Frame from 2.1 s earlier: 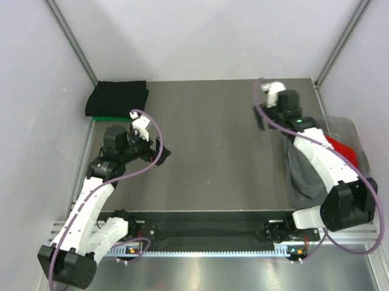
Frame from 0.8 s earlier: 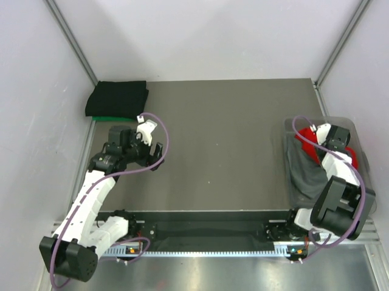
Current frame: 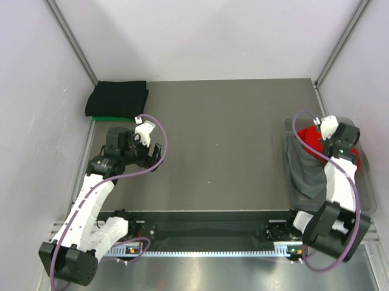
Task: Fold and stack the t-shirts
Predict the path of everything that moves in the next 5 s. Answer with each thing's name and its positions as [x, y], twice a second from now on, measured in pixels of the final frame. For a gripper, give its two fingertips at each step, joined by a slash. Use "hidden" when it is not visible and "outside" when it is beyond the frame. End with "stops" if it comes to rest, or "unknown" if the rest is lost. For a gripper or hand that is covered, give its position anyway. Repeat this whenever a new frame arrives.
red t-shirt: [327, 146] [313, 131] [263, 133] [262, 135] [262, 135] [261, 135] [247, 133] [213, 120] stops
robot's left gripper: [147, 151]/[162, 160] [144, 151]/[161, 160] [128, 151]/[148, 156] [127, 149]/[146, 154] [127, 149]/[146, 154] [127, 148]/[146, 153] [120, 148]/[140, 152] [116, 148]/[137, 150] [125, 147]/[145, 151] [122, 147]/[141, 150] [120, 148]/[140, 150]
robot's right gripper: [340, 154]/[340, 154] [338, 105]/[338, 105] [275, 61]/[275, 61] [241, 124]/[244, 113] [239, 153]/[242, 139] [246, 146]/[247, 143] [211, 128]/[211, 128] [232, 101]/[236, 95] [227, 135]/[230, 130] [203, 140]/[205, 133] [201, 139]/[202, 134]

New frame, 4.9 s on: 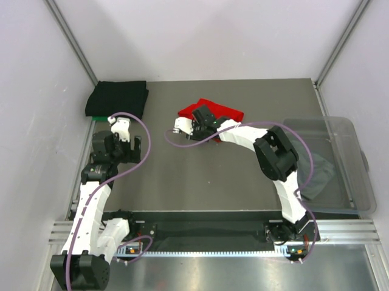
red t-shirt: [211, 119] [211, 119] [207, 118] [205, 124] [219, 141] [219, 143] [219, 144] [222, 142] [212, 143] [204, 149] [205, 150]
robot's left gripper: [120, 148]/[140, 150] [119, 148]/[139, 150] [119, 147]/[139, 150] [120, 144]/[139, 147] [158, 148]/[169, 157] [181, 176]/[186, 188] [182, 179]/[186, 185] [183, 173]/[183, 173] [154, 140]/[154, 140] [147, 126]/[147, 126] [145, 119]/[157, 129]
robot's right gripper: [200, 138]/[200, 133] [203, 132]/[204, 128] [203, 126]/[203, 126] [214, 63]/[214, 63] [242, 110]/[242, 110] [247, 98]/[247, 98] [247, 99]/[247, 99] [248, 101]/[248, 101] [258, 103]/[258, 103] [259, 104]/[259, 104] [247, 112]/[258, 102]

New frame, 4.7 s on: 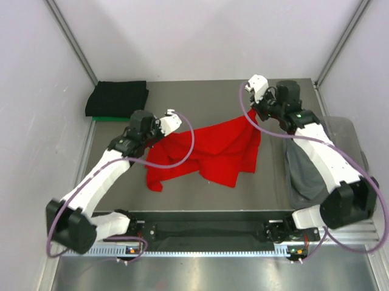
red t-shirt: [207, 151] [203, 150] [201, 149] stops
robot's left gripper: [154, 131]/[154, 131] [141, 114]/[155, 124] [140, 133]/[153, 142] [139, 137]/[152, 145] [138, 138]/[152, 146] [141, 140]/[154, 150] [162, 157]/[169, 166] [161, 164]/[169, 173] [164, 164]/[170, 172] [167, 166]/[169, 169] [167, 167]/[172, 173]
robot's right gripper: [253, 107]/[253, 107] [249, 127]/[253, 120] [238, 177]/[237, 170] [236, 181]/[235, 175] [233, 181]/[232, 175] [233, 167]/[233, 167] [235, 132]/[235, 132] [236, 127]/[236, 127] [237, 127]/[237, 127] [239, 129]/[239, 129] [239, 130]/[239, 130]

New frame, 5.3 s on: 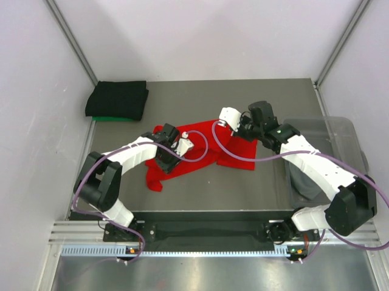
red t-shirt: [199, 148] [199, 148] [200, 146] [203, 140] [206, 129] [201, 140] [204, 149] [215, 121] [210, 117] [207, 148] [209, 159]
robot's left gripper: [165, 168]/[169, 173] [167, 170]/[167, 170] [159, 153]/[159, 153] [135, 117]/[135, 117] [101, 101]/[101, 101] [53, 96]/[53, 96] [79, 75]/[79, 75] [96, 68]/[96, 68] [55, 92]/[55, 92] [81, 83]/[81, 83] [123, 107]/[123, 107]
robot's right gripper: [239, 130]/[239, 130] [239, 130]/[239, 130] [255, 115]/[255, 115] [272, 83]/[272, 83] [298, 64]/[298, 64] [330, 88]/[330, 88] [312, 53]/[312, 53] [310, 50]/[310, 50] [347, 74]/[347, 74] [331, 58]/[331, 58] [266, 77]/[266, 77]

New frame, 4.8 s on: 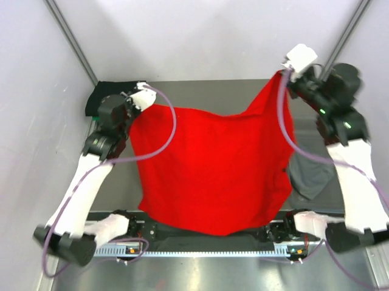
red t-shirt: [215, 163] [201, 152] [207, 141] [209, 133] [208, 135] [207, 134] [206, 132] [204, 128] [204, 128] [203, 128] [203, 137]
robot's left gripper: [123, 102]/[123, 102] [137, 102]/[137, 102] [154, 87]/[154, 87] [153, 80]/[153, 80] [151, 91]/[151, 91] [143, 83]/[143, 83] [140, 78]/[140, 78] [143, 70]/[143, 70] [146, 75]/[146, 75] [147, 84]/[147, 84] [143, 91]/[143, 91]
robot's right gripper: [282, 70]/[282, 70] [253, 79]/[253, 79] [256, 68]/[256, 68] [258, 73]/[258, 73] [262, 89]/[262, 89] [261, 90]/[261, 90] [257, 83]/[257, 83] [260, 70]/[260, 70] [261, 75]/[261, 75] [264, 84]/[264, 84] [264, 104]/[264, 104]

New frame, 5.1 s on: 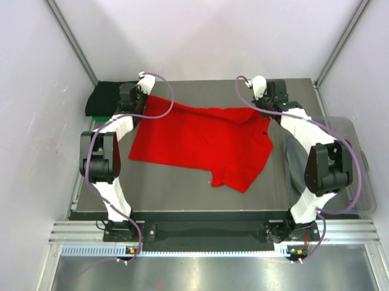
robot's left gripper: [141, 95]/[141, 95] [142, 106]/[142, 106] [142, 115]/[142, 115] [138, 117]/[141, 119] [143, 102]/[145, 103] [149, 116]/[149, 116] [150, 118]/[150, 118] [147, 121]/[147, 121] stops
robot's right gripper: [262, 110]/[262, 110] [260, 115]/[260, 115] [257, 128]/[257, 128] [256, 128]/[256, 128] [255, 129]/[255, 129] [254, 130]/[254, 130] [254, 130]/[254, 130] [253, 131]/[253, 131] [254, 129]/[255, 128] [234, 132]/[237, 128] [231, 144]/[233, 141]

